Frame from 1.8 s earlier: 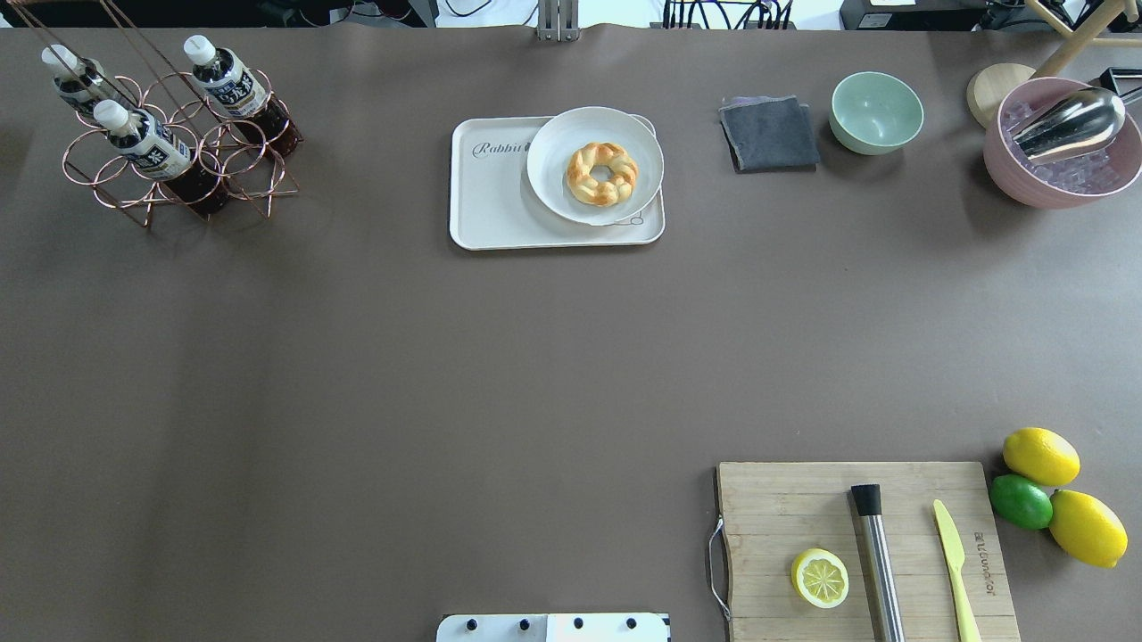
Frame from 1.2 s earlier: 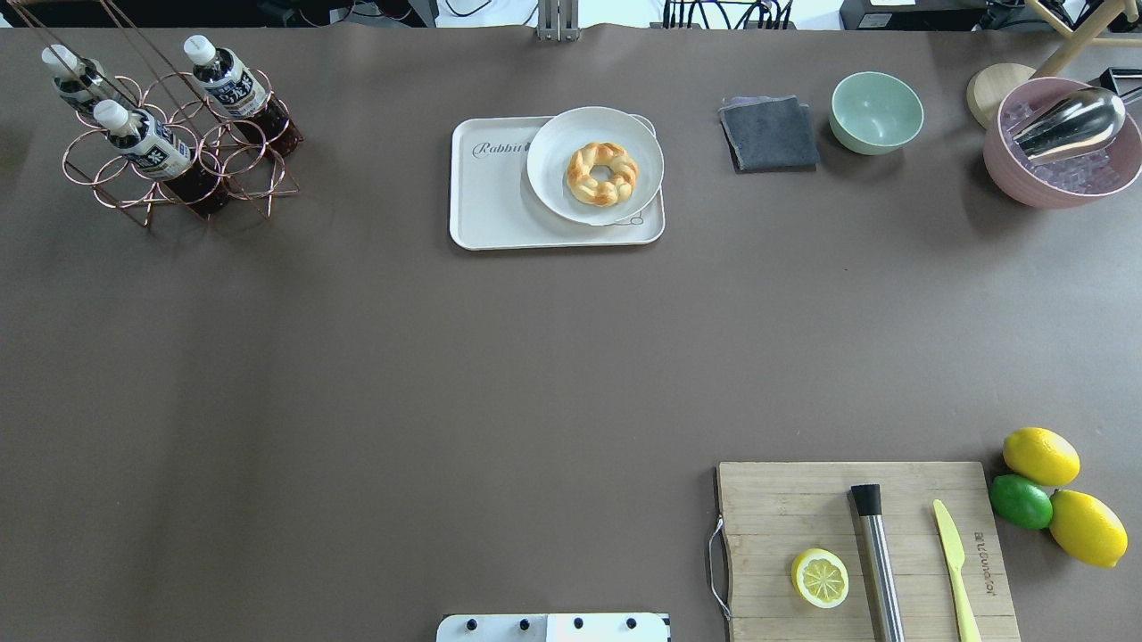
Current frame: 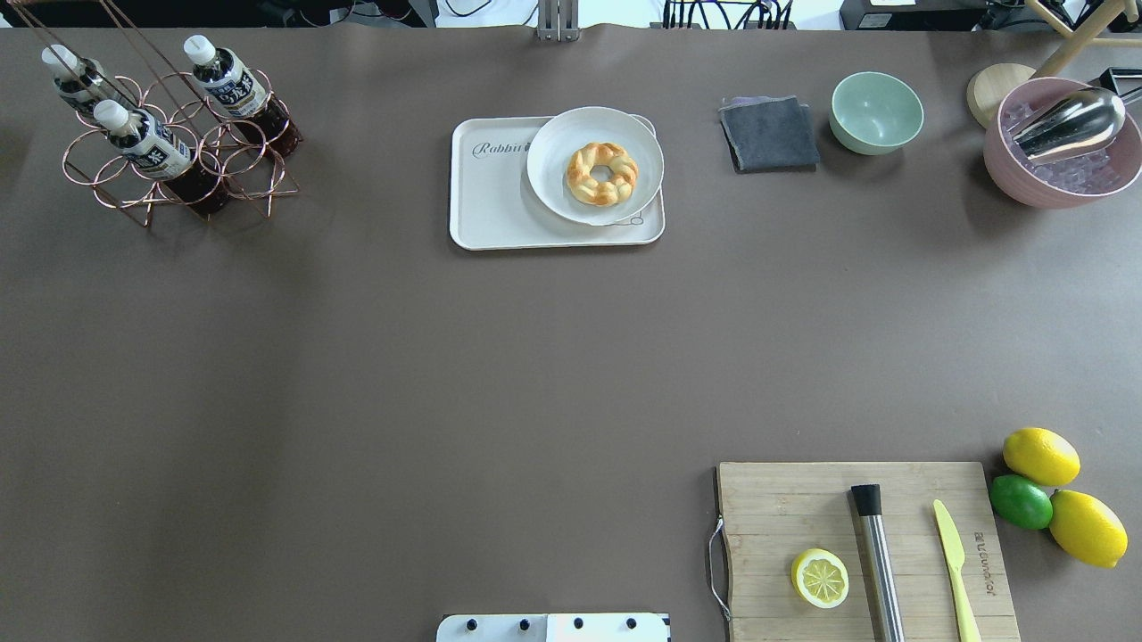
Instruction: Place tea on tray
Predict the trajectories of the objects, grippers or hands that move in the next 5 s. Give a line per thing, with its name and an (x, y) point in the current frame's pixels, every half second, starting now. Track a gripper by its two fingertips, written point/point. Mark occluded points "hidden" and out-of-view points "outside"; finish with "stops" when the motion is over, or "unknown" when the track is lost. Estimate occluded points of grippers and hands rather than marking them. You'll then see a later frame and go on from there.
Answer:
robot's left gripper: outside outside outside outside outside outside/(52, 167) (41, 124)/(110, 137) (69, 102)/(135, 114) (79, 97)/(137, 108) (80, 99)/(135, 109) (95, 105)/(148, 113)
robot's right gripper: outside outside outside outside (1057, 171)/(1119, 158) (884, 177)/(940, 163) (859, 185)/(916, 169) stops

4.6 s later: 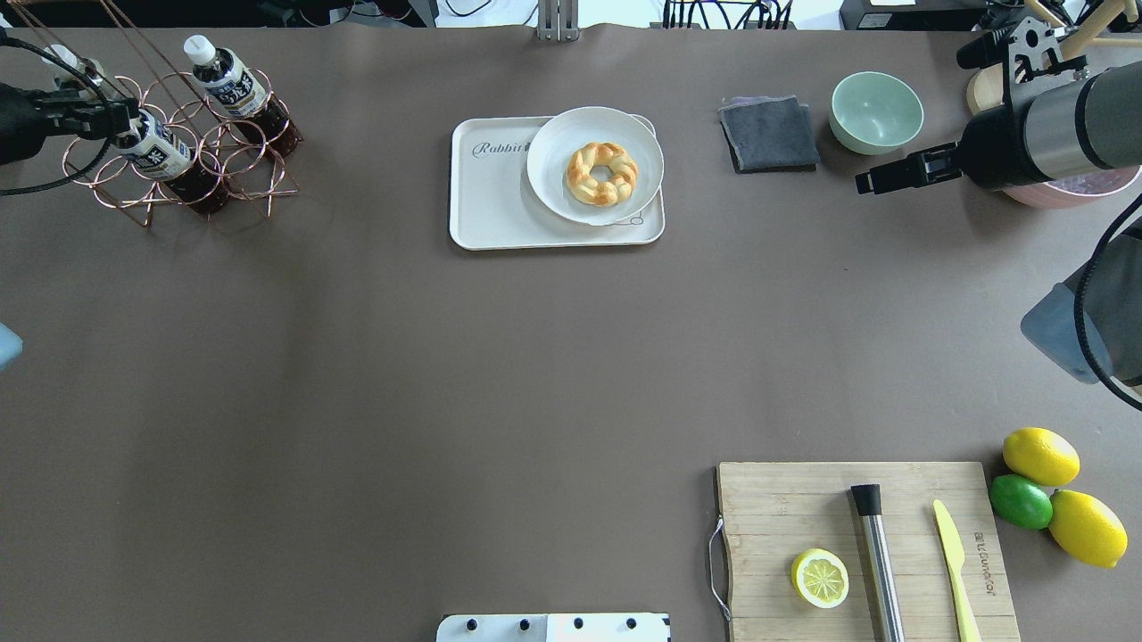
tea bottle with white cap: (164, 159) (164, 159) (164, 159) (164, 157) (151, 140) (97, 103) (129, 99) (205, 114) (417, 194) (502, 256) (540, 302)
robot's left gripper: (81, 99)/(135, 108) (98, 106)/(148, 113) (102, 114)/(138, 119) (106, 114)/(130, 117) (84, 93)/(108, 96) outside/(14, 38) outside (120, 20)/(149, 24) (368, 127)/(398, 134) (481, 200)/(509, 208) (518, 257)/(546, 266)
robot's right gripper: (857, 184)/(915, 168) (858, 185)/(915, 168) (857, 184)/(915, 167) (857, 184)/(914, 167) (858, 185)/(915, 168) (858, 185)/(916, 168) (858, 185)/(915, 168) (846, 178)/(904, 161) (774, 169)/(832, 145) (717, 180)/(776, 153) (710, 183)/(770, 155)

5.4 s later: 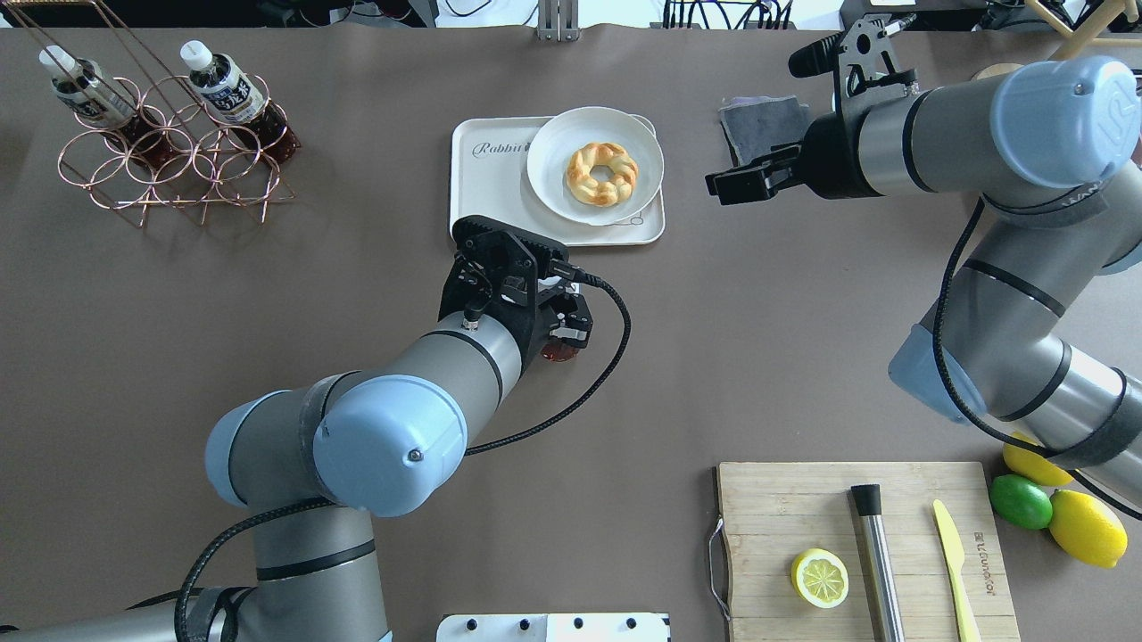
robot's left gripper: (536, 273)/(562, 283) (542, 277)/(569, 287) (527, 276)/(571, 292) (485, 252)/(562, 281) (338, 212)/(411, 230) (218, 197)/(286, 222) stops
robot's right gripper: (709, 185)/(768, 157) (708, 187)/(768, 159) (709, 187)/(768, 159) (694, 189)/(754, 160) (608, 190)/(676, 166) (553, 224)/(625, 197) (536, 273)/(607, 243) (535, 291)/(600, 262) (542, 289)/(596, 265) (541, 290)/(592, 267) (549, 281)/(574, 269)

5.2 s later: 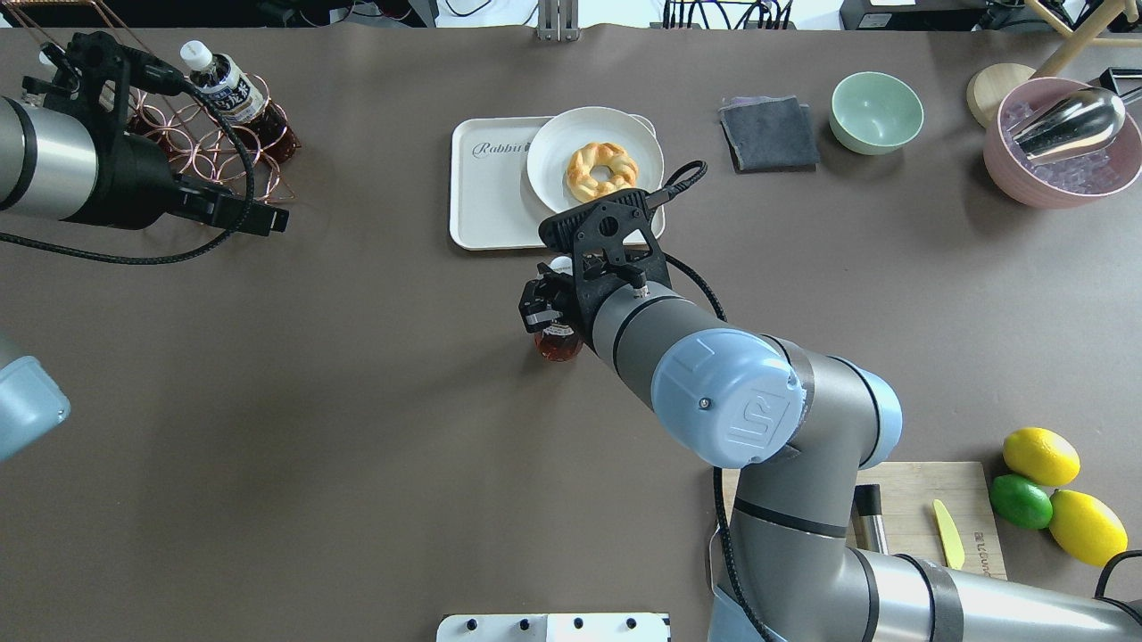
tea bottle with white cap: (559, 310) (545, 220) (502, 166) (493, 155) stops
robot's left gripper: (217, 196)/(284, 221) (210, 194)/(276, 219) (81, 187)/(146, 207) outside/(18, 198) outside/(12, 197) outside/(11, 199) outside outside outside outside outside
robot's right gripper: (545, 276)/(571, 265) (533, 190)/(561, 181) (479, 110)/(509, 104) (459, 94)/(486, 89) (468, 103)/(493, 98) (462, 102)/(499, 95) (506, 92)/(577, 82) (758, 114)/(823, 111) (1045, 213)/(1113, 197) outside outside

